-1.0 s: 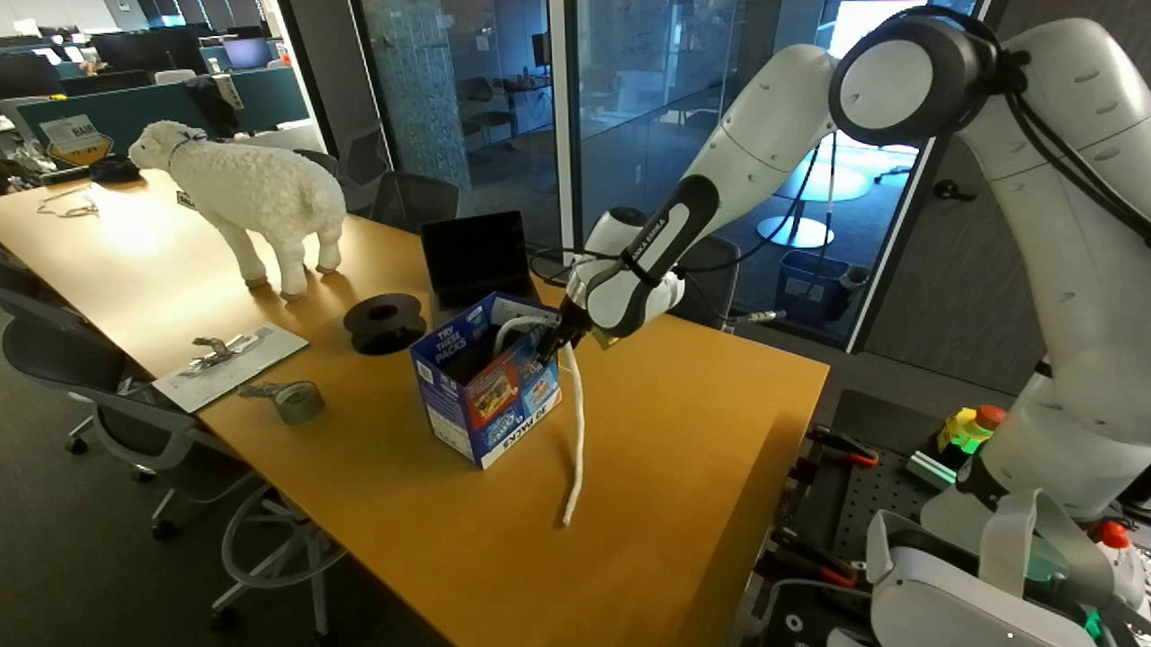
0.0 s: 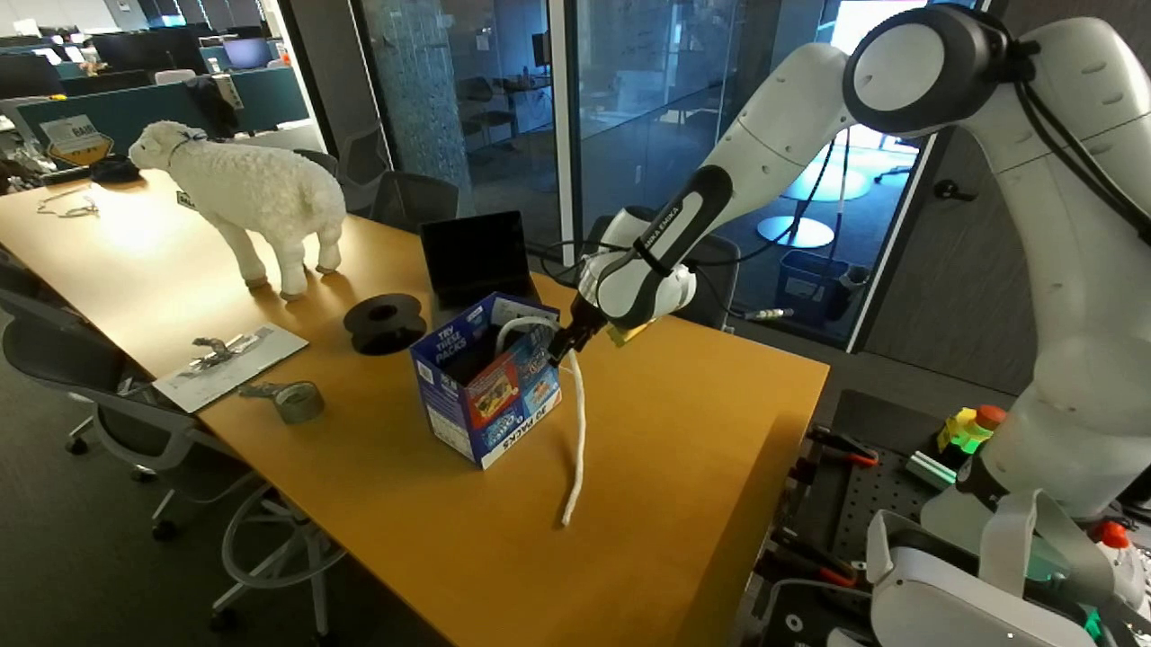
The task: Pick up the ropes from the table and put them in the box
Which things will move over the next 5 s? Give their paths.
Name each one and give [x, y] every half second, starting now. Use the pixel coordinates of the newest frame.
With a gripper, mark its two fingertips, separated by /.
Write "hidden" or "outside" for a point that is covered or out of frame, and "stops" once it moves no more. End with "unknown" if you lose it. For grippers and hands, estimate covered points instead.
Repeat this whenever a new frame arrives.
thick white rope: [563, 392] [563, 392] [563, 392] [556, 344] [540, 294] [518, 248] [495, 203] [469, 198] [453, 221] [444, 249] [450, 271]
thin white rope: [530, 341] [530, 341] [530, 341] [539, 325] [535, 299] [519, 266] [502, 233] [487, 231] [477, 250] [465, 274] [464, 294]
gripper: [576, 349]/[554, 365] [568, 360]/[560, 366] [564, 363]/[562, 364] [559, 323]/[556, 324] [553, 228]/[551, 230] [534, 160]/[531, 161] [501, 137]/[498, 138] [472, 141]/[468, 142] [468, 174]/[464, 175] [455, 205]/[452, 206] [457, 233]/[454, 235]

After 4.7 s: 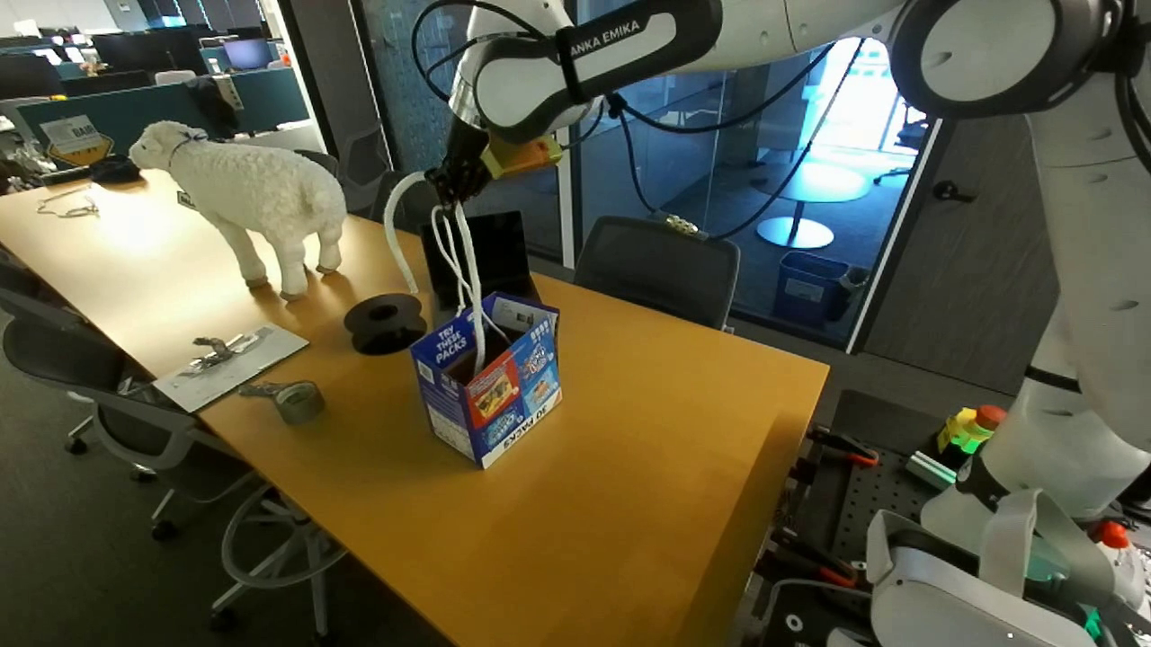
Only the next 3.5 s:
thick white rope: [441, 257] [454, 278] [468, 303] [479, 334] [483, 353] [483, 360] stops
thin white rope: [460, 282] [467, 299] [475, 318] [484, 343] hidden hidden hidden hidden
gripper: [452, 215]/[449, 216] [464, 242]/[462, 244] [483, 269]/[481, 271] [498, 295]/[496, 297] [521, 290]/[507, 304] [567, 253]/[551, 276] [644, 219]/[631, 244] [717, 218]/[698, 245]

